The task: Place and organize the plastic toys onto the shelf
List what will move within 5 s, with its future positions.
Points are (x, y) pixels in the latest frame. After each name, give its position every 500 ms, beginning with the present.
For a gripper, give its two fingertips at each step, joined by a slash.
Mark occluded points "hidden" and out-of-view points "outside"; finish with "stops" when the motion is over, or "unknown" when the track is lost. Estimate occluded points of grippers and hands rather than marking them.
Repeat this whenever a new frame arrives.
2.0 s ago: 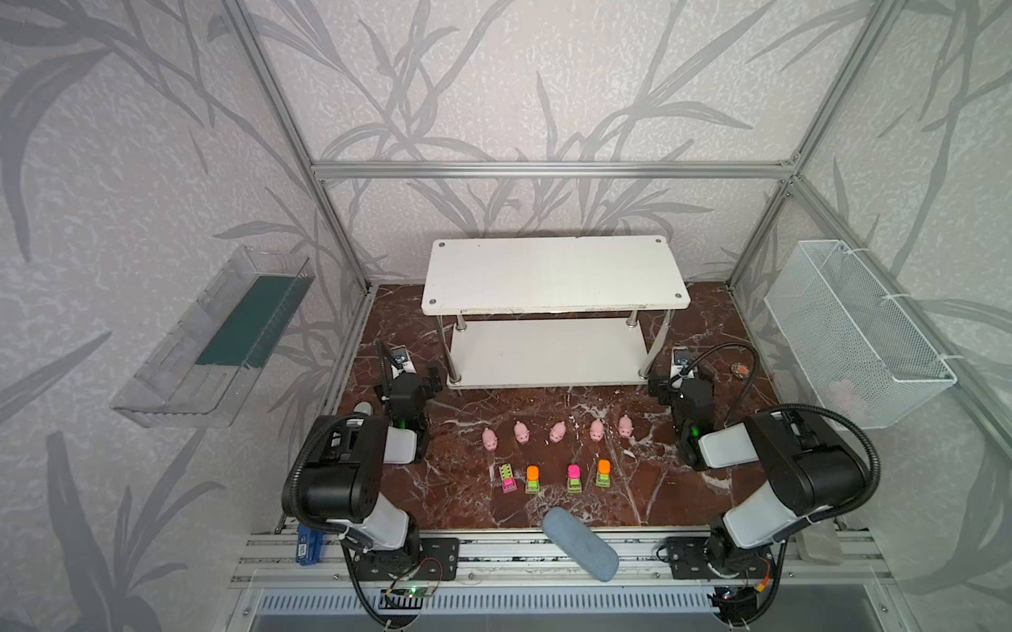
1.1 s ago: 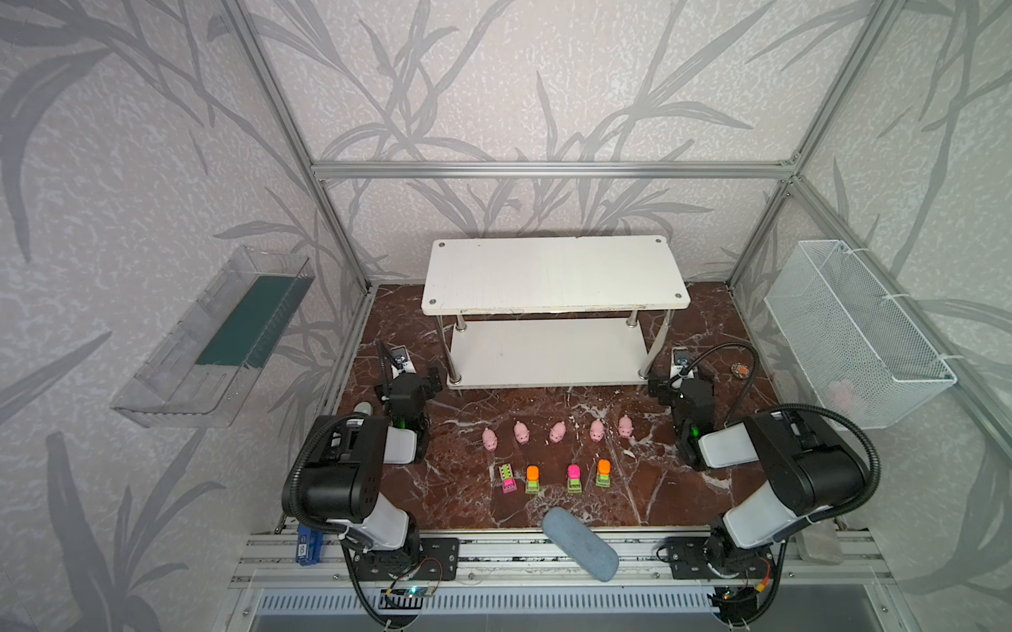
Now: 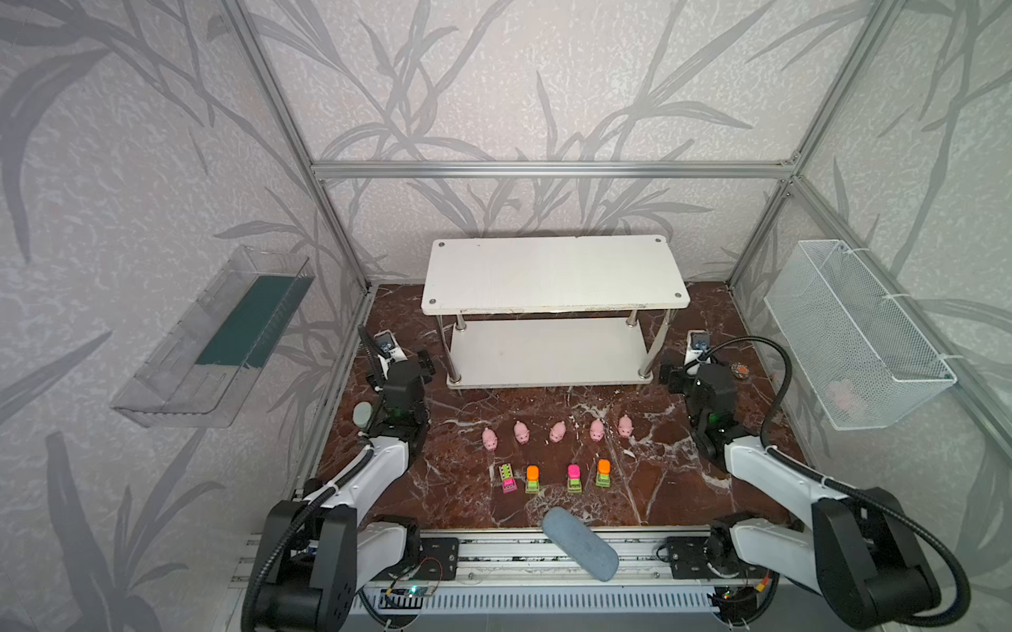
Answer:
robot's left gripper: (381, 358)/(415, 344) (386, 393)/(418, 374) (403, 411)/(433, 392) (405, 416)/(433, 396) stops
robot's right gripper: (666, 352)/(706, 352) (673, 377)/(711, 382) (626, 433)/(659, 427) (603, 467)/(631, 456) (594, 476)/(619, 468) (591, 469)/(615, 462) (593, 470)/(614, 464) (596, 467)/(608, 464) (600, 466)/(609, 463) (605, 432)/(614, 429) (606, 381)/(616, 379)

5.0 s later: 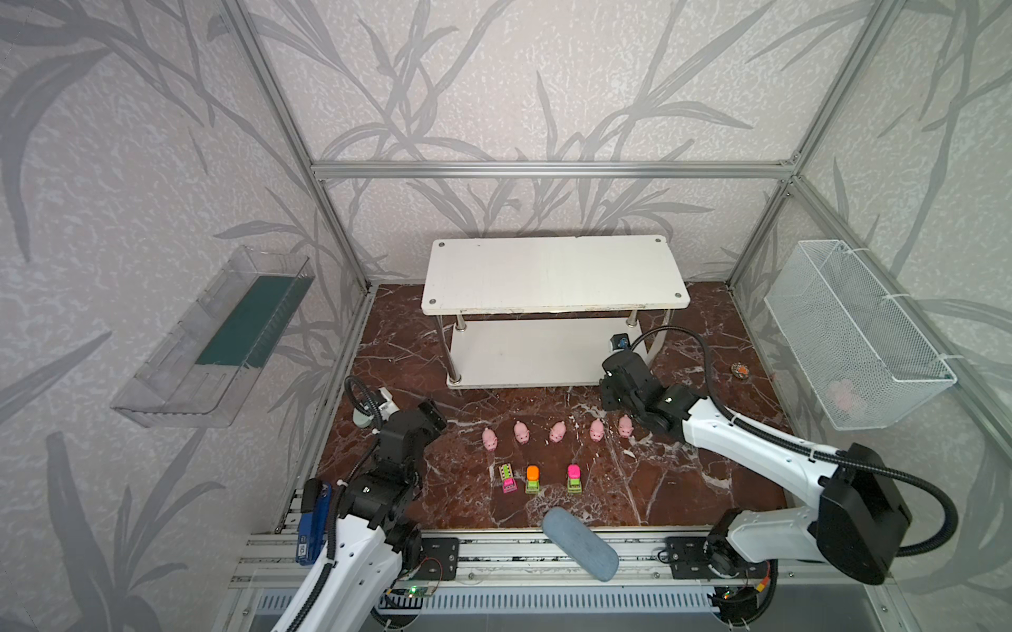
robot's right gripper: (606, 381)/(616, 379) (604, 363)/(614, 361) (607, 354)/(616, 353) (605, 348)/(614, 347) (603, 346)/(612, 345) (603, 344)/(613, 342) (602, 345)/(615, 344) (604, 348)/(621, 346) (609, 351)/(626, 350) (613, 383)/(630, 381) (579, 453)/(600, 444)

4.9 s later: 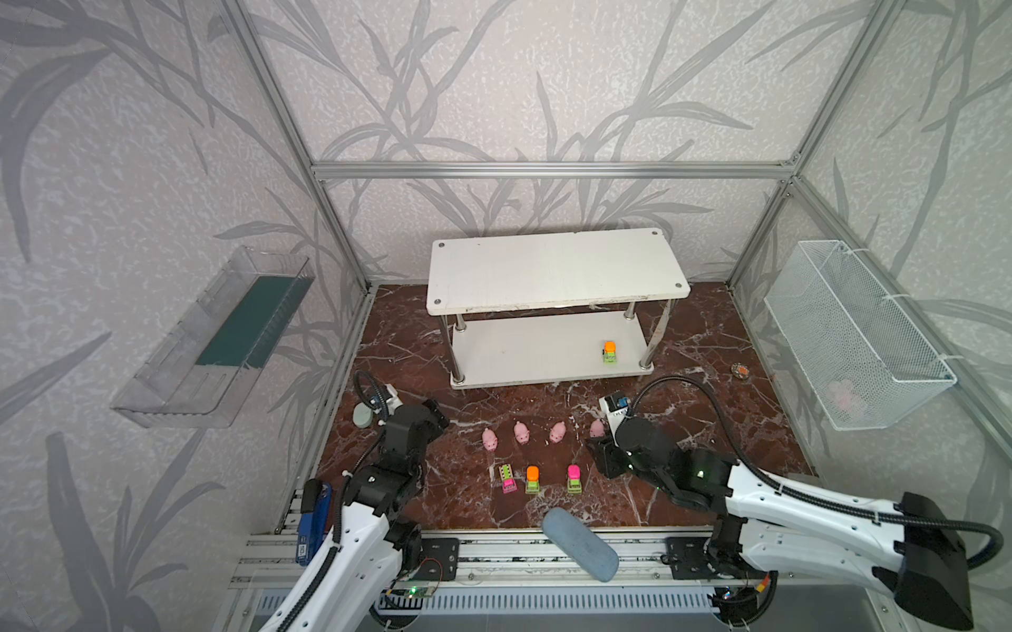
robot's right gripper: (585, 442)/(604, 434) (561, 465)/(585, 455) (561, 472)/(584, 464) (563, 475)/(580, 468) (566, 473)/(576, 469) (567, 475)/(581, 470) (571, 473)/(580, 470) (571, 436)/(581, 433) (572, 363)/(581, 361) (570, 353)/(579, 351) (573, 349)/(581, 348)

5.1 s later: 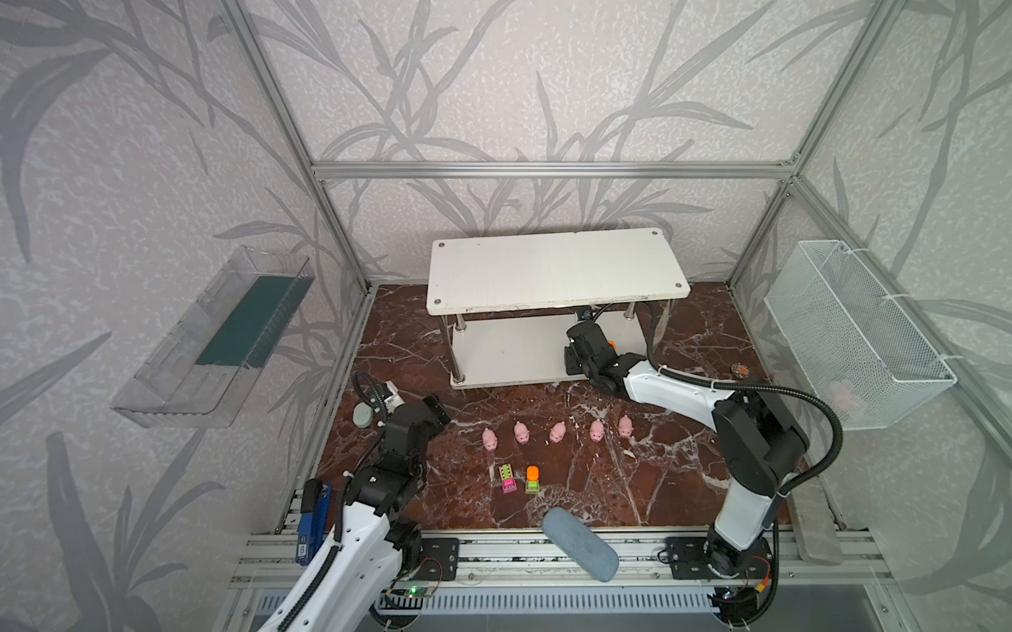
robot's right gripper: (573, 348)/(582, 347) (573, 344)/(581, 343) (572, 344)/(583, 343) (576, 349)/(591, 348) (576, 355)/(592, 354) (558, 394)/(573, 389) (526, 461)/(542, 452) (530, 480)/(547, 470) (524, 486)/(540, 475) (522, 481)/(533, 474) (530, 469)/(539, 463)

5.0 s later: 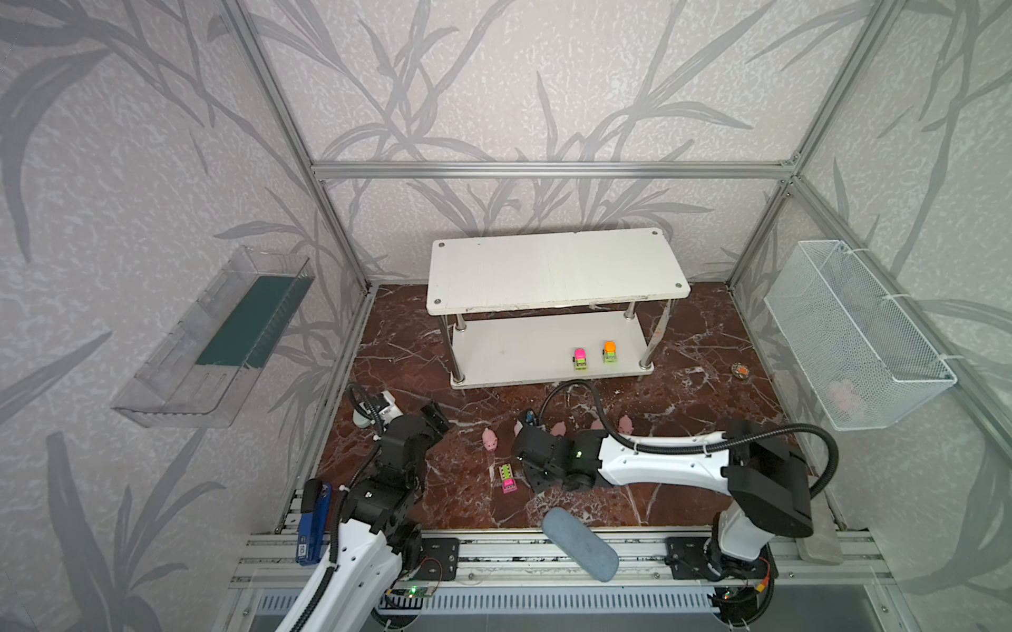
robot's left gripper: (409, 422)/(436, 402) (409, 422)/(436, 402) (410, 422)/(437, 403) (411, 423)/(438, 404) (412, 422)/(439, 403) (412, 423)/(439, 403) (412, 423)/(439, 403) (411, 422)/(438, 403) (413, 424)/(441, 405) (433, 425)/(463, 410) (456, 443)/(488, 433)
robot's right gripper: (530, 469)/(539, 463) (541, 386)/(550, 382) (538, 369)/(547, 367) (540, 357)/(549, 355) (544, 354)/(553, 353) (543, 348)/(553, 347) (540, 350)/(552, 348) (539, 350)/(555, 348) (550, 358)/(567, 357) (554, 380)/(572, 375) (586, 406)/(604, 401)

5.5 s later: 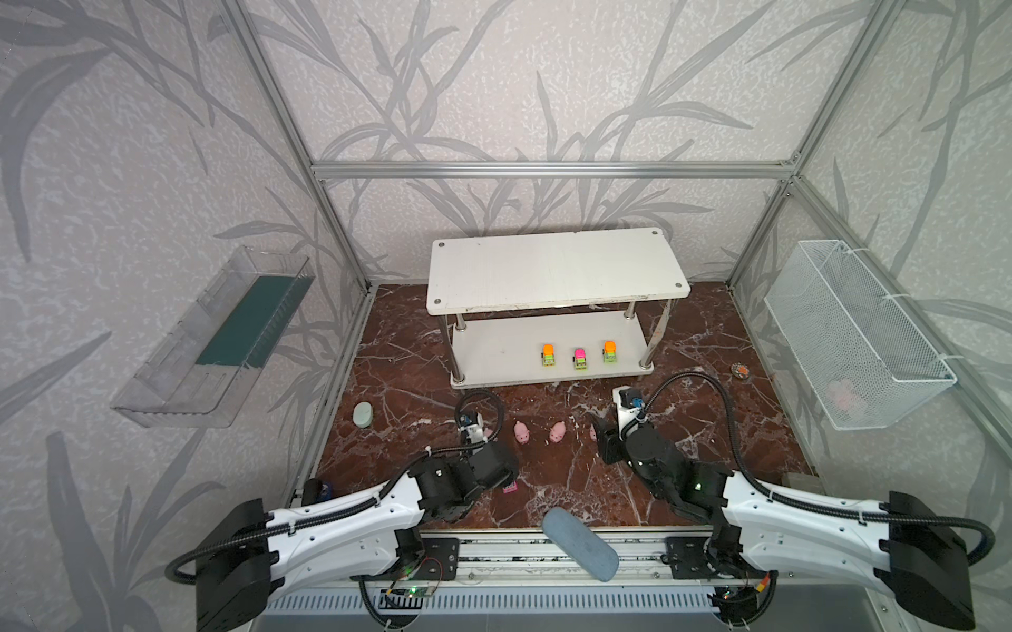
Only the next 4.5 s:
robot's left gripper: (478, 462)/(511, 455) (492, 470)/(523, 464) (499, 475)/(520, 469) (504, 475)/(515, 471) (510, 466)/(518, 465) (503, 425)/(511, 424) (491, 379)/(499, 378) (501, 361)/(508, 360) (506, 354)/(513, 354) (505, 353)/(512, 353)
robot's right gripper: (593, 416)/(611, 411) (603, 419)/(621, 415) stops

